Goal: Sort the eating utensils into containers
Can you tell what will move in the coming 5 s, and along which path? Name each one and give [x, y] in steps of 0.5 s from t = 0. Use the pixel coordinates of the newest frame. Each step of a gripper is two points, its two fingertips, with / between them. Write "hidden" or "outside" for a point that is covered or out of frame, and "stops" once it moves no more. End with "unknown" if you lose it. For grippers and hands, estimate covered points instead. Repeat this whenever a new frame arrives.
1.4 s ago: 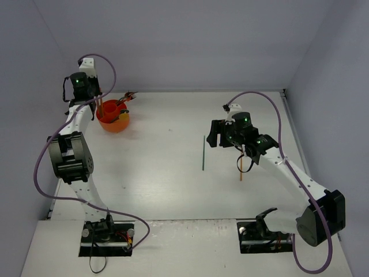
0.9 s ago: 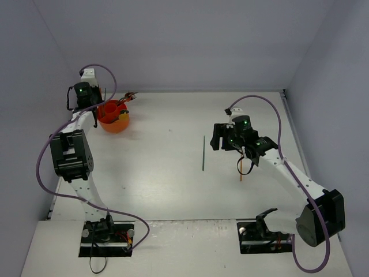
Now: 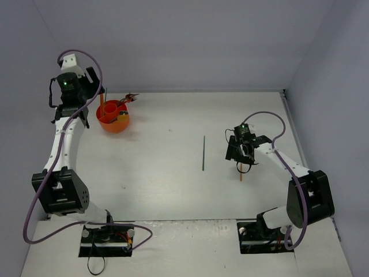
orange chopstick: [241, 163] [241, 163] [233, 160] [224, 150] [214, 135] [184, 115] [121, 88] [101, 94] [98, 100] [100, 102] hidden
robot's left gripper: [85, 87]/[102, 82] [128, 91]/[144, 91] [153, 98]/[169, 99] [186, 115]/[200, 117] [207, 119]/[215, 120] [211, 116]/[212, 116] [125, 83]/[127, 83] [90, 80]/[92, 80] [96, 90]/[99, 90] [89, 91]/[102, 89] [96, 95]/[113, 92]
robot's right gripper: [230, 159]/[243, 162] [236, 171]/[246, 173] [235, 169]/[236, 169] [215, 145]/[217, 145] [207, 138]/[209, 138] [201, 138]/[213, 136] [201, 141]/[217, 139] [203, 142]/[218, 140] [203, 144]/[219, 141] [205, 146]/[220, 146] [201, 155]/[212, 155]

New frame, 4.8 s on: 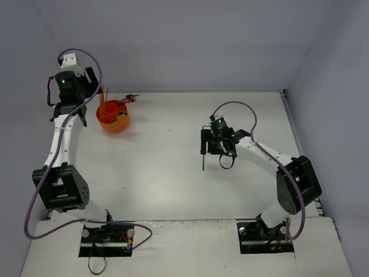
teal chopstick: [204, 153] [204, 153] [204, 152] [199, 130] [194, 124] [189, 120] [112, 85] [100, 96] [100, 100] [109, 98] [109, 97]
robot's left gripper: [83, 87]/[99, 83] [115, 104]/[132, 101] [149, 113]/[166, 112] [177, 116]/[191, 114] [192, 117]/[197, 117] [192, 114]/[194, 114] [111, 73]/[113, 73] [100, 85]/[101, 85] [99, 87]/[104, 87] [83, 80]/[98, 79] [39, 99]/[66, 91]
robot's right gripper: [201, 152]/[215, 152] [201, 161]/[210, 161] [204, 160]/[206, 160] [200, 139]/[201, 139] [193, 138]/[194, 138] [184, 138]/[198, 133] [195, 134]/[211, 131] [202, 133]/[218, 131] [203, 134]/[218, 132] [206, 133]/[223, 131] [234, 117]/[259, 115]

